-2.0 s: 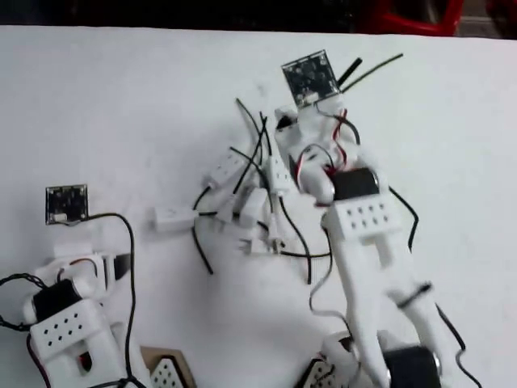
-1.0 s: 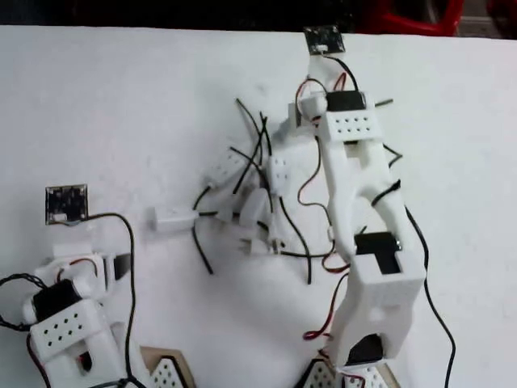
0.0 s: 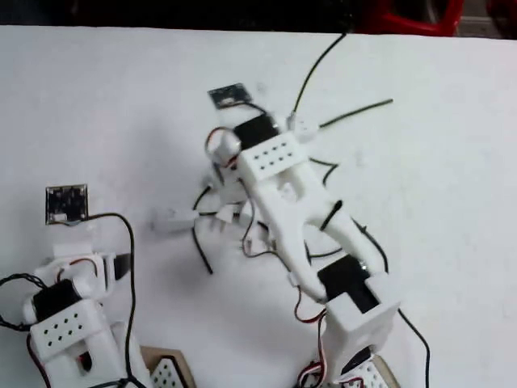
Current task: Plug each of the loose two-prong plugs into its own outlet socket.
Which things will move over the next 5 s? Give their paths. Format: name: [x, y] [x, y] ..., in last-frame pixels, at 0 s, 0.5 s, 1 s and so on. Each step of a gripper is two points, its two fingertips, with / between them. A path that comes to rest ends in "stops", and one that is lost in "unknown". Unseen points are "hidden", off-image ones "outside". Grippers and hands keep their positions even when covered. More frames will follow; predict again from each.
white two-prong plug with black cord: [227, 210] [221, 215] [221, 215] hidden [267, 188] [356, 183] [361, 215] [363, 221] stops
white outlet socket with black cord: [226, 169] hidden hidden [206, 166] stops
right gripper: [220, 184]/[242, 175] [204, 211]/[233, 203] [212, 215]/[231, 208] [217, 205]/[230, 200] [259, 189]/[273, 184] [350, 183]/[364, 181] [355, 217]/[368, 213] [356, 223]/[370, 219] [356, 222]/[375, 218] [358, 224]/[379, 221] [353, 225]/[378, 222]

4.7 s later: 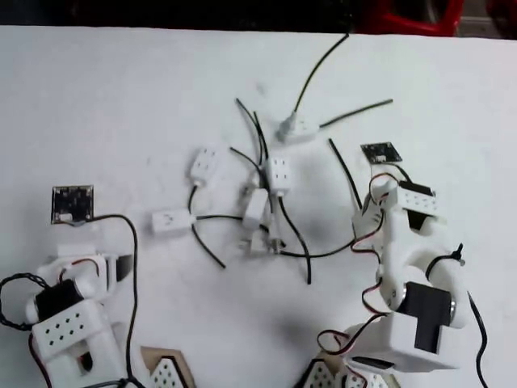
white two-prong plug with black cord: [366, 224] [364, 220] [367, 218] [371, 223] [372, 228] [346, 223] [303, 213] [259, 202] [233, 229] [235, 245] [263, 224]
left gripper: [133, 259]/[128, 255] [133, 259]/[128, 255] [133, 259]/[128, 255] [133, 259]/[128, 255] [133, 259]/[128, 255] [141, 244]/[132, 241] [154, 218]/[139, 218] [167, 193]/[145, 194] [225, 189]/[167, 178] [234, 221]/[189, 190] [230, 204]/[188, 177]
right gripper: [359, 226]/[380, 224] [350, 225]/[376, 221] [355, 223]/[377, 218] [364, 226]/[379, 221] [366, 230]/[380, 225] [340, 226]/[354, 221] [297, 218]/[312, 211] [254, 209]/[270, 202] [225, 231]/[238, 219] [227, 247]/[241, 236] [254, 222]/[270, 216]

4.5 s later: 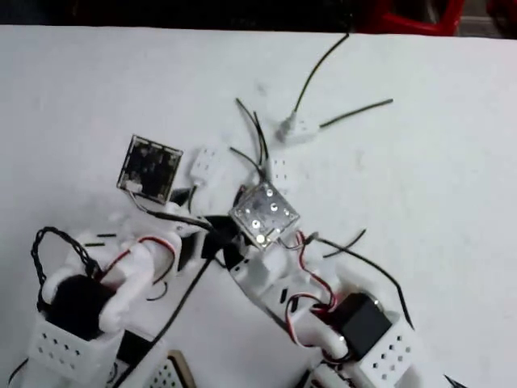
white two-prong plug with black cord: [235, 245] [263, 224] [290, 204] [308, 193] [314, 191] [319, 190] [292, 191] [258, 193] [227, 185] [208, 192] [208, 191]
white outlet socket with black cord: [204, 165] [204, 165] [204, 165] [204, 165] [202, 172] [202, 196] [202, 203] stops
white outlet socket with black cord: hidden hidden [173, 222] [173, 222] [168, 232] [161, 253] [159, 261] [158, 266] stops
left gripper: [234, 221]/[189, 190] [230, 204]/[188, 177] [225, 186]/[188, 164] [221, 175]/[191, 160] [213, 187]/[194, 168] [211, 207]/[194, 190] [184, 208]/[171, 196] [150, 204]/[142, 198] [148, 232]/[142, 228] [145, 239]/[139, 235] [144, 238]/[138, 235]
right gripper: [227, 247]/[241, 236] [254, 222]/[270, 216] [280, 197]/[299, 196] [298, 184]/[317, 185] [304, 183]/[323, 184] [308, 181]/[328, 183] [282, 185]/[301, 184] [248, 189]/[267, 185] [218, 182]/[236, 179] [201, 189]/[216, 185] [201, 188]/[216, 184]

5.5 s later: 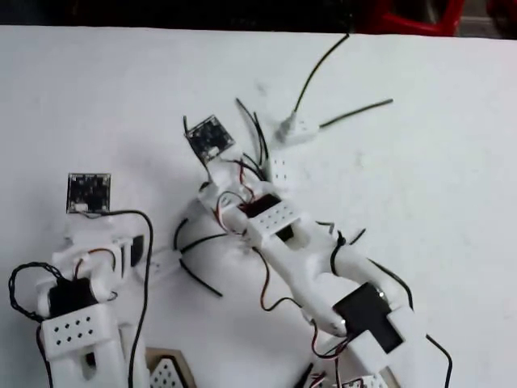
white two-prong plug with black cord: [208, 192] [210, 198] [266, 160] [347, 103] [416, 104] [421, 128] [409, 148] stops
white outlet socket with black cord: [203, 205] [205, 208] [251, 166] [321, 105] [392, 94] [401, 125] hidden [392, 153] stops
white outlet socket with black cord: [158, 267] [158, 267] [159, 260] [160, 250] stops
right gripper: [202, 188]/[217, 185] [204, 197]/[218, 192] [258, 157]/[275, 155] [338, 97]/[359, 101] [411, 93]/[429, 104] [412, 123]/[428, 133] [355, 143]/[385, 145] [270, 206]/[294, 199] [249, 232]/[277, 222] [253, 235]/[278, 226] [261, 236]/[280, 228]

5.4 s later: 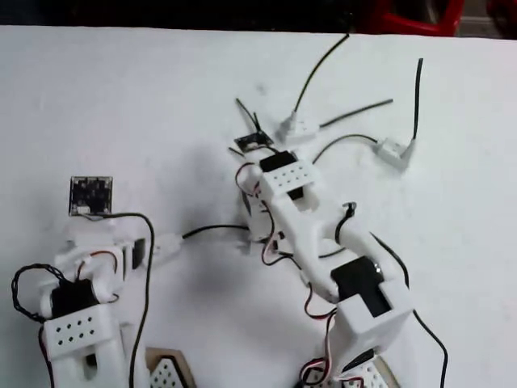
white two-prong plug with black cord: [275, 234] [269, 218] [251, 204] [229, 212] [223, 231] [262, 210] [312, 179] [347, 157] [354, 157] stops
white outlet socket with black cord: [255, 209] [255, 209] hidden hidden hidden hidden hidden [254, 207] [254, 207] [247, 201] [206, 183]
left gripper: [146, 242]/[141, 238] [146, 242]/[141, 238] [141, 216]/[135, 214] [190, 188]/[148, 184] [227, 200]/[178, 185] [231, 205]/[197, 191] [229, 205]/[211, 196] [250, 208]/[236, 198] [258, 214]/[241, 197] [253, 209]/[237, 191] [212, 192]/[198, 174]
right gripper: [266, 236]/[281, 230] [261, 222]/[276, 215] [243, 212]/[260, 205] [223, 219]/[238, 210] [216, 237]/[230, 225] [254, 209]/[269, 203] [303, 170]/[318, 170] [338, 146]/[353, 151] [346, 148]/[361, 154] stops

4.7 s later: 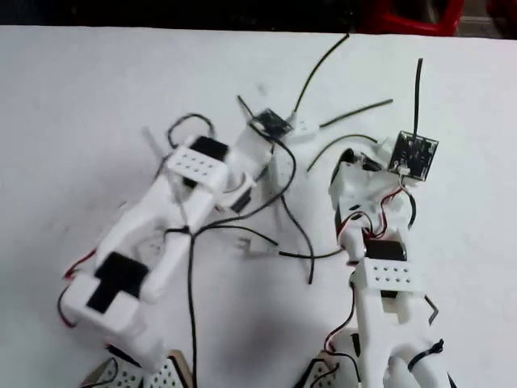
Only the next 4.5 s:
white two-prong plug with black cord: [357, 158] [357, 158] [357, 158] [357, 158] [357, 158] [356, 160] [293, 176] [215, 195] [178, 200] [173, 202]
white outlet socket with black cord: [242, 196] [183, 175] [183, 183] [183, 192] [187, 198] [191, 200] stops
left gripper: [246, 205]/[233, 187] [189, 183]/[174, 166] [178, 181]/[167, 169] [167, 178]/[159, 171] [187, 201]/[175, 188] [193, 207]/[180, 192] [169, 215]/[158, 204] [137, 225]/[131, 220] [124, 227]/[120, 224] [124, 227]/[120, 223]
right gripper: [349, 150]/[364, 156] [349, 150]/[364, 156] [349, 150]/[364, 156] [349, 150]/[364, 156] [349, 150]/[364, 156] [348, 152]/[363, 158] [285, 171]/[300, 171] [207, 194]/[221, 188] [170, 203]/[185, 193] [166, 205]/[180, 195]

